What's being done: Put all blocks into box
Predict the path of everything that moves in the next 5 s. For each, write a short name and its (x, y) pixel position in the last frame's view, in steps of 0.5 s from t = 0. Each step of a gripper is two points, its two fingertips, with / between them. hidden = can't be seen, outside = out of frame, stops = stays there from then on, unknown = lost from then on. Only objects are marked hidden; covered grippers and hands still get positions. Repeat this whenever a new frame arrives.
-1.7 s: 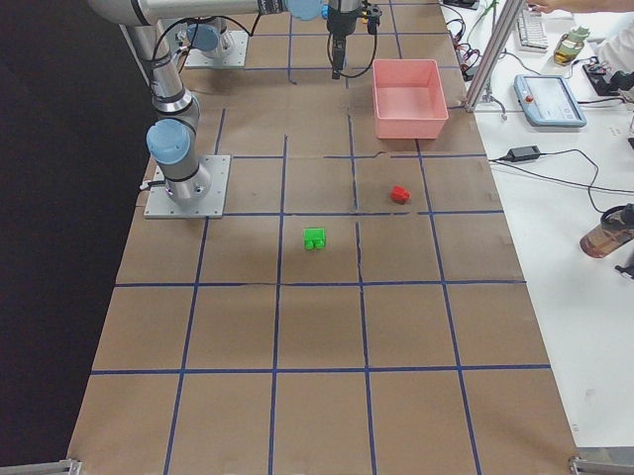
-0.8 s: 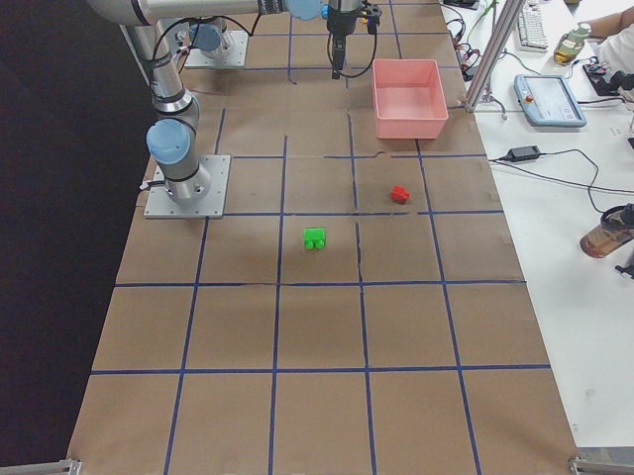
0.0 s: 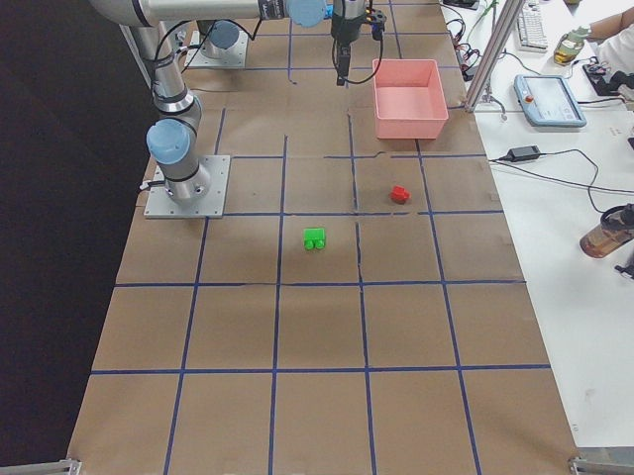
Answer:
green block: (314, 238) (314, 238) (314, 238) (314, 238) (314, 238) (314, 238) (314, 238) (314, 238) (317, 238) (330, 236) (350, 206)
blue block: (332, 12) (332, 12) (332, 12) (332, 12) (332, 12) (336, 11) (349, 9) (362, 7) (378, 13) (401, 41) (410, 62)
robot's left gripper: outside outside outside/(332, 5) (328, 3)/(330, 13) (327, 7)/(329, 17) (327, 9)/(329, 19) (328, 13)/(328, 20) (343, 7)/(342, 14) (379, 12)/(375, 20) (405, 42)/(399, 51) (407, 58)/(398, 68)
robot's right gripper: (340, 67)/(340, 86) (347, 100)/(348, 122) (343, 145)/(345, 171) (336, 184)/(338, 209) (329, 211)/(331, 236) (319, 220)/(319, 245) (317, 227)/(318, 252) (312, 228)/(312, 252) (312, 231)/(312, 251) (320, 234)/(321, 250) (356, 216)/(359, 233)

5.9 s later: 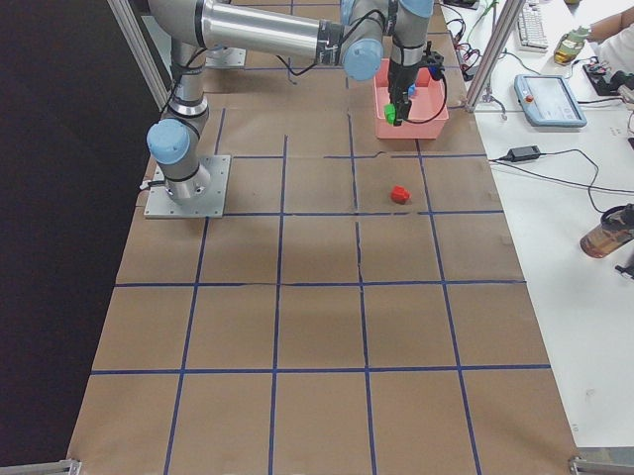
green block: (393, 114) (398, 85) (399, 100) (400, 115) hidden hidden hidden hidden hidden hidden hidden
yellow block: hidden hidden hidden (371, 17) (376, 16) (381, 15) (386, 14) (401, 30) (418, 48) (416, 81) (414, 108)
robot's left gripper: outside/(392, 12) outside/(370, 4) (367, 4)/(361, 14) (368, 12)/(361, 21) (368, 15)/(362, 24) (368, 16)/(365, 23) (379, 16)/(377, 23) (403, 27)/(404, 35) (410, 52)/(414, 59) (407, 64)/(413, 73) (400, 45)/(406, 58)
robot's right gripper: (393, 111)/(397, 124) (397, 84)/(399, 96) (401, 98)/(402, 109) (401, 90)/(403, 108) (404, 81)/(406, 100) (414, 109)/(419, 130) (416, 153)/(417, 176) (412, 178)/(408, 198) (407, 187)/(403, 205) (404, 192)/(402, 202) (414, 188)/(412, 195)

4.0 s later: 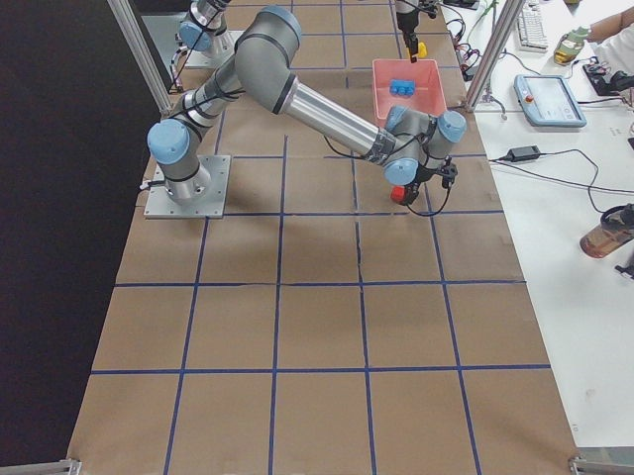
red block: (400, 195) (402, 193) (406, 180) (413, 143) (421, 105) hidden hidden hidden hidden hidden hidden
yellow block: (419, 49) (416, 84) (414, 108) stops
robot's left gripper: (410, 54)/(414, 61) (407, 63)/(412, 73) (400, 43)/(405, 55) (386, 8)/(389, 21) outside outside outside outside stops
robot's right gripper: (406, 187)/(402, 205) (404, 192)/(402, 202) (416, 187)/(414, 194) (434, 154)/(433, 162) (427, 104)/(427, 111) (415, 91)/(415, 98) (417, 86)/(419, 103) (420, 70)/(422, 89) (390, 74)/(391, 92) (356, 65)/(356, 83) (344, 70)/(344, 88)

